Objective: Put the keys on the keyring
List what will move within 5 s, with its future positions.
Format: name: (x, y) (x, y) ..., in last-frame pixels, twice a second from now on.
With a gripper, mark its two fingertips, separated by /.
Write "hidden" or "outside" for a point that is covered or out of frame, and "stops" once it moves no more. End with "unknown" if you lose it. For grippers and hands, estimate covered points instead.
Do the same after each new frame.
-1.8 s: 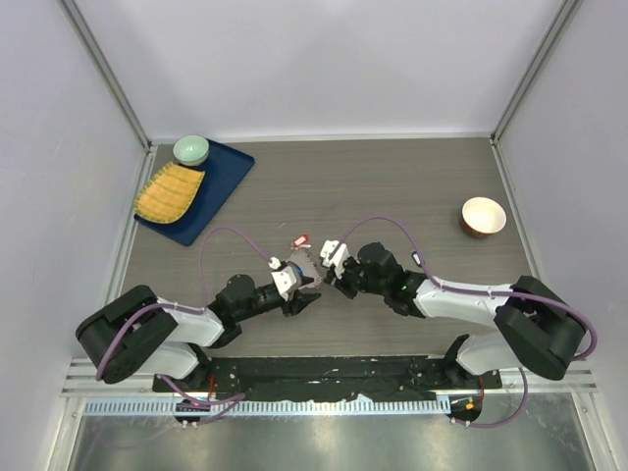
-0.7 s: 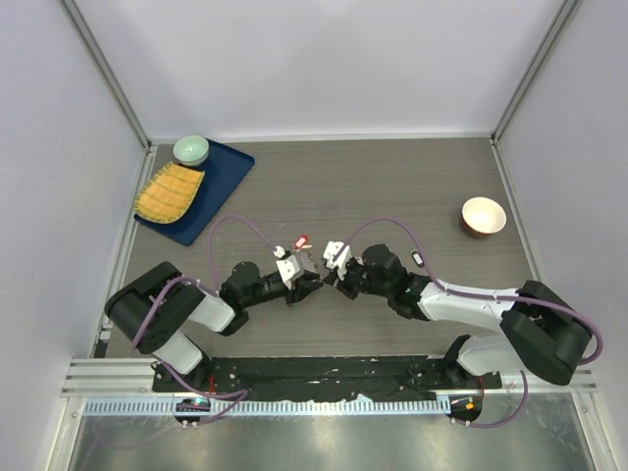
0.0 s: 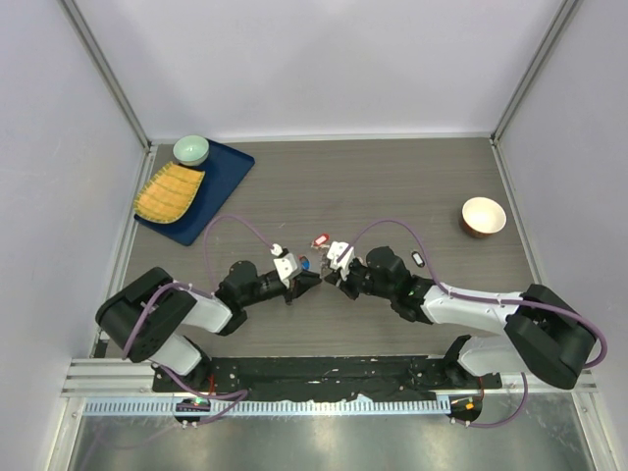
keyring with red and blue tags: (314, 257) (297, 258) (290, 264) (290, 264) (290, 264) (290, 264) (290, 264) (290, 264) (291, 265) (293, 268) (295, 272)
small silver key: hidden hidden hidden (359, 264) (360, 266) (360, 266) (360, 266) (361, 267) (359, 268) (343, 276) (328, 284)
robot's left gripper: (319, 276)/(320, 278) (303, 268)/(304, 270) (297, 279)/(298, 280) (293, 281)/(294, 282) (292, 280)/(293, 281) (293, 280)/(294, 281) (293, 280)/(294, 281) (293, 280)/(294, 281) (295, 283)/(296, 284) (307, 295)/(307, 296) (308, 297)/(308, 298)
robot's right gripper: (326, 278)/(326, 278) (321, 278)/(330, 263) (350, 256)/(368, 245) (360, 255)/(374, 248) (354, 259)/(365, 252) (353, 256)/(362, 251) (353, 257)/(361, 252) (354, 258)/(357, 256) (351, 259)/(351, 259) (332, 274)/(332, 274) (328, 291)/(328, 291)

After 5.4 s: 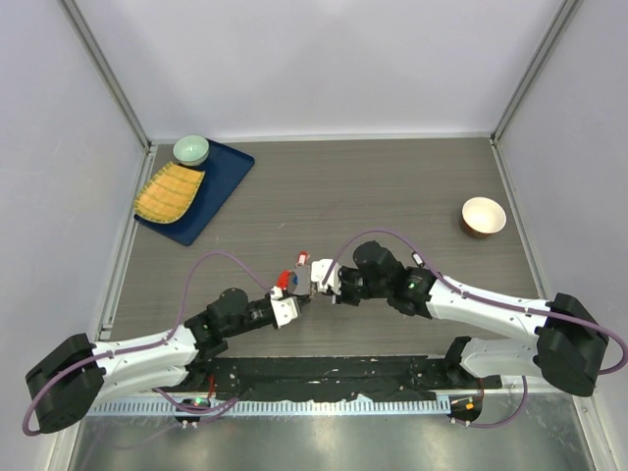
small silver key: (314, 290) (314, 292) (314, 295) (314, 297) (314, 297) (312, 299) (310, 298) (309, 297) (308, 296) (306, 295) (303, 297)
robot's left gripper: (310, 298)/(310, 299) (310, 299)/(311, 300) (310, 300)/(311, 301) (311, 300)/(311, 302) (311, 301)/(311, 302) (310, 301)/(310, 303) (310, 301)/(310, 302) (309, 297)/(309, 298) (305, 290)/(305, 291) (302, 283)/(303, 283) (301, 277)/(302, 277)
robot's right gripper: (323, 292)/(323, 292) (320, 295)/(320, 295) (320, 296)/(320, 296) (320, 298)/(320, 298) (319, 299)/(319, 299) (318, 301)/(318, 301) (317, 302)/(317, 302) (313, 299)/(313, 299) (314, 296)/(314, 296) (310, 293)/(310, 293) (310, 291)/(310, 291)

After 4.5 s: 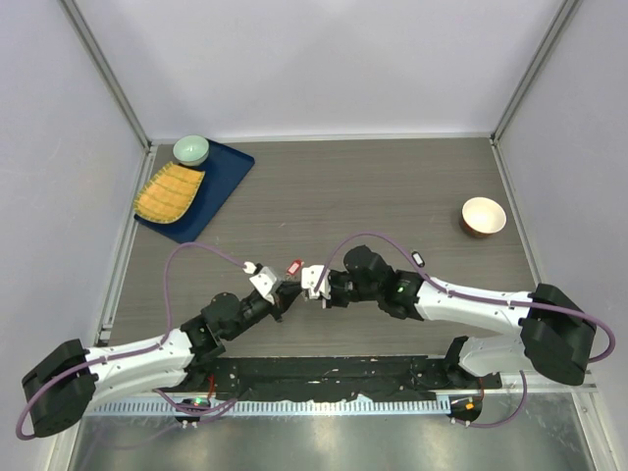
keyring with red and blue tags: (291, 279) (292, 281) (292, 284) (294, 286) (295, 287) (296, 286) (302, 280) (311, 276) (308, 276) (310, 280) (312, 279)
small silver key: (306, 295) (303, 297) (302, 297) (304, 294) (306, 294) (309, 292) (312, 292) (323, 288) (322, 286) (325, 296) (327, 300)
robot's left gripper: (302, 283)/(303, 283) (301, 277)/(302, 277) (297, 273)/(298, 274) (301, 277)/(302, 277) (305, 282)/(305, 283) (305, 283)/(305, 284) (284, 271)/(294, 283) (293, 275)/(303, 287) (277, 263)/(290, 277) (298, 280)/(308, 293) (309, 297)/(314, 308)
robot's right gripper: (310, 293)/(310, 293) (310, 291)/(310, 291) (316, 296)/(319, 285) (313, 285)/(314, 276) (307, 288)/(306, 280) (307, 284)/(307, 284) (313, 273)/(313, 273) (316, 279)/(316, 279) (322, 278)/(322, 278) (326, 289)/(326, 289) (324, 294)/(324, 294)

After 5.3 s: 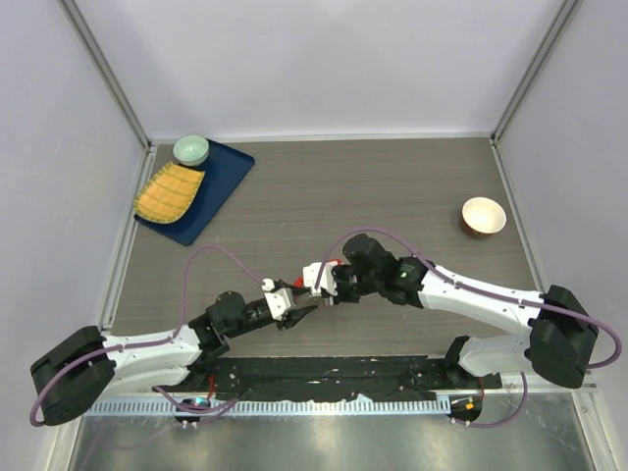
keyring with red and blue tags: (313, 279) (313, 279) (313, 278) (307, 275) (307, 275) (304, 292) (303, 294) (303, 296) stops
small silver key: (328, 300) (331, 300) (330, 300) (319, 290) (318, 286) (318, 290) (320, 294) stops
robot's left gripper: (311, 290)/(317, 305) (317, 291)/(320, 299) (321, 294)/(321, 294) (315, 288)/(315, 288) stops
robot's right gripper: (323, 293)/(323, 293) (322, 293)/(322, 293) (323, 294)/(323, 294) (324, 291)/(324, 283) (331, 290)/(334, 281) (320, 292)/(321, 283) (318, 286)/(318, 284) (319, 292)/(319, 292) (316, 294)/(316, 294) (318, 291)/(318, 286) (318, 292)/(318, 286)

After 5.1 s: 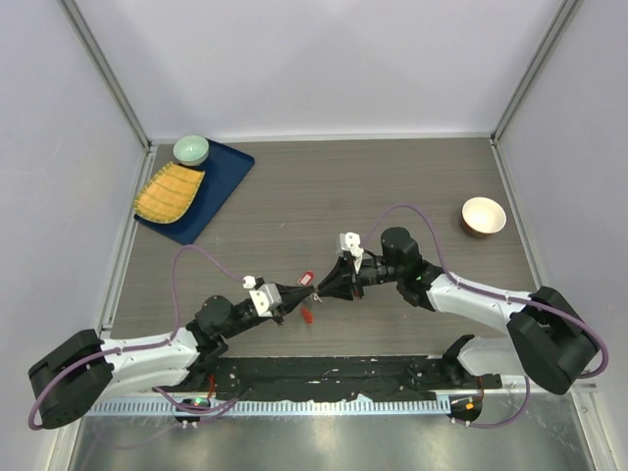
keyring with red and blue tags: (306, 299) (304, 305) (304, 306) (319, 282) (320, 287) (321, 288) (321, 288) (319, 291) (317, 293) (324, 283) (328, 277)
small silver key: (318, 297) (317, 299) (316, 296) (327, 280) (325, 287) (325, 288) (326, 288) (322, 285) (318, 282) stops
robot's left gripper: (314, 288)/(314, 288) (315, 288)/(315, 288) (308, 283)/(309, 285) (296, 283)/(303, 292) (307, 275)/(314, 289) (317, 279)/(320, 286) (318, 280)/(320, 285) (318, 280)/(318, 280) (309, 273)/(309, 273) (317, 260)/(317, 260) (323, 256)/(323, 256)
robot's right gripper: (318, 293)/(317, 287) (315, 293)/(315, 291) (314, 287)/(314, 285) (324, 273)/(323, 271) (323, 283)/(322, 282) (323, 283)/(322, 282) (323, 283)/(322, 282) (323, 283)/(322, 279) (327, 275)/(338, 256) (320, 260)/(330, 247) (329, 249)/(329, 249)

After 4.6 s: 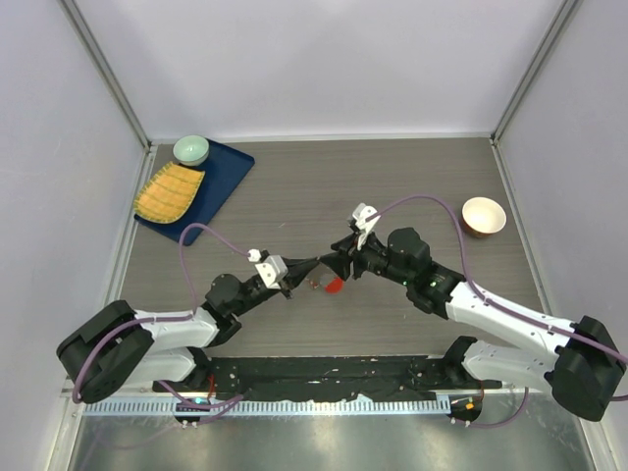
keyring with red and blue tags: (327, 279) (329, 277) (330, 258) (336, 244) (335, 251) (332, 256) (331, 258) (329, 262) (328, 262) (331, 264) (331, 268)
small silver key: (317, 283) (319, 278) (321, 265) (326, 246) (326, 253) (321, 263) (321, 262) (322, 264) (321, 264) (320, 266) (318, 272)
robot's left gripper: (318, 260)/(318, 260) (324, 255)/(324, 255) (327, 231)/(327, 231) (331, 223)/(331, 223) (327, 229)/(327, 229) (326, 233)/(326, 233) (327, 235)/(327, 235) (328, 236)/(328, 236) (329, 238)/(329, 238) stops
robot's right gripper: (322, 257)/(332, 245) (329, 253)/(329, 253) (338, 229)/(348, 222) (341, 207)/(354, 200) (340, 236)/(350, 227) (335, 234)/(344, 223) (333, 235)/(339, 226) (330, 236)/(337, 225) (330, 238)/(336, 226) (331, 236)/(333, 232) (331, 238)/(331, 238)

